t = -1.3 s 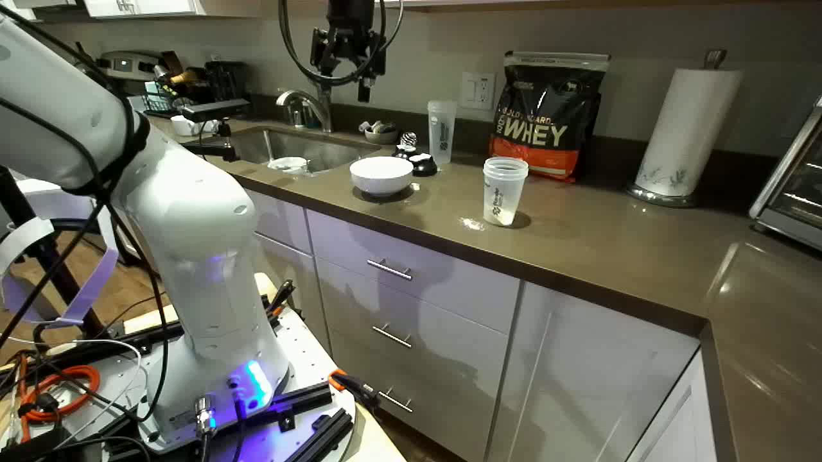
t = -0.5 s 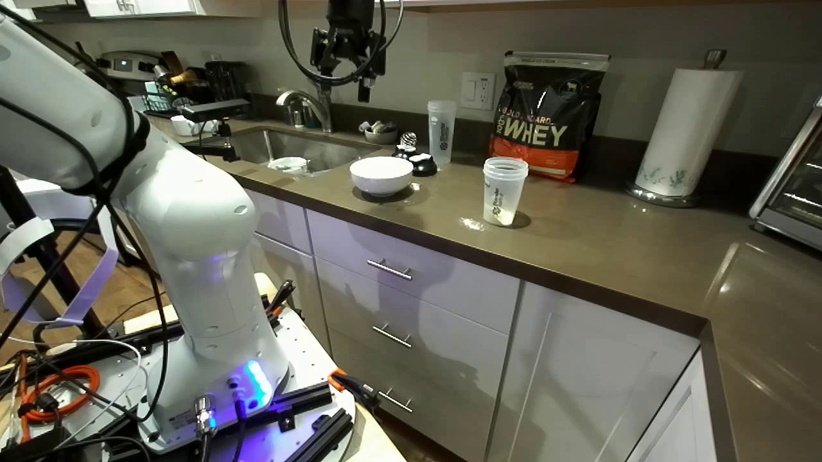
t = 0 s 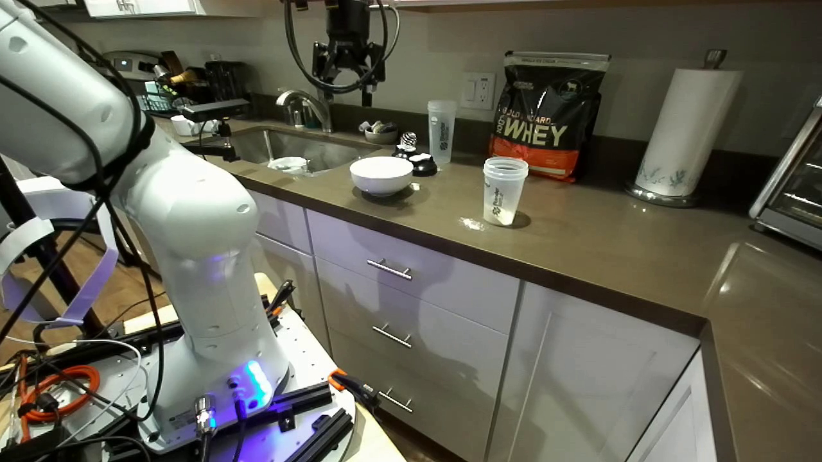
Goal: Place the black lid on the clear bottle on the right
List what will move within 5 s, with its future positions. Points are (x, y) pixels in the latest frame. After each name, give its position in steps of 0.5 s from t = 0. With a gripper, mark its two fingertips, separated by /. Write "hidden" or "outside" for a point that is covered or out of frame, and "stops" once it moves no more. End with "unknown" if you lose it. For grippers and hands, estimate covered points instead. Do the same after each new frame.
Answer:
gripper: (365, 107)/(331, 104) (395, 101)/(364, 104) (401, 102)/(370, 104) (401, 102)/(371, 105) (407, 108)/(380, 108) (409, 122)/(384, 118) (413, 133)/(389, 130) (423, 140)/(399, 136) (430, 150)/(406, 146) (427, 157)/(410, 154) (429, 158)/(411, 155)

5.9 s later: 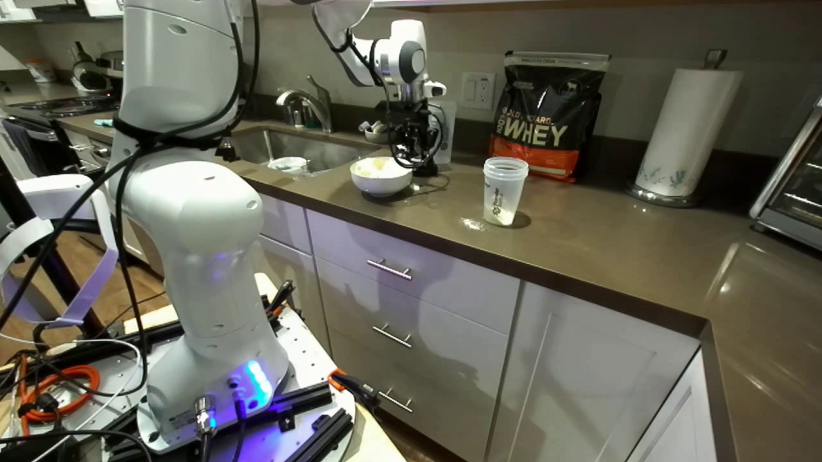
black lid with white cap: (423, 164) (424, 164) (432, 166) (431, 155) (428, 149) (432, 141) (446, 131) (461, 126) (475, 132) (488, 138) (497, 144)
gripper: (424, 162)/(414, 160) (426, 162)/(417, 160) (433, 161)/(423, 160) (433, 149)/(423, 148) (427, 146)/(416, 145) (429, 134)/(419, 133) (439, 121)/(428, 120) (463, 120)/(452, 119) (476, 127)/(465, 125) (489, 132)/(478, 131) (499, 137)/(488, 135)

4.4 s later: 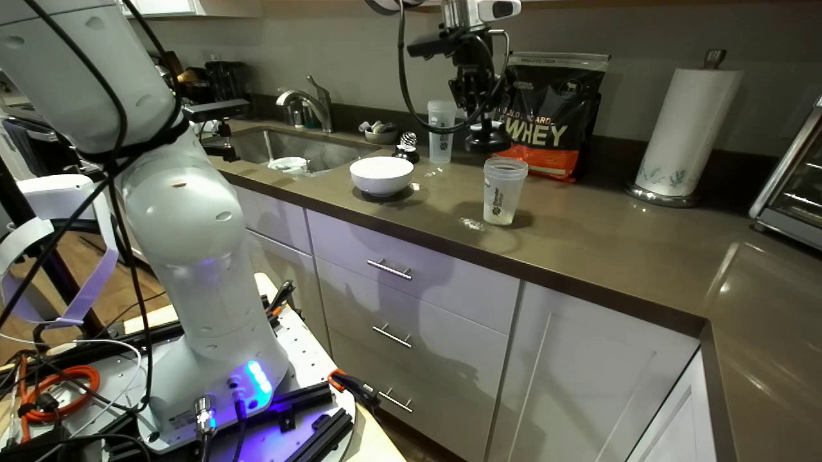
black lid with white cap: (487, 137) (495, 143) (503, 148) (511, 153) (510, 153) (509, 154) stops
gripper: (487, 131)/(475, 129) (497, 137)/(485, 135) (506, 140)/(494, 138) (512, 145)/(501, 143) (512, 146)/(501, 144) (508, 145)/(497, 143) (508, 146)/(497, 143) (508, 145)/(496, 143) (505, 147)/(494, 144) stops

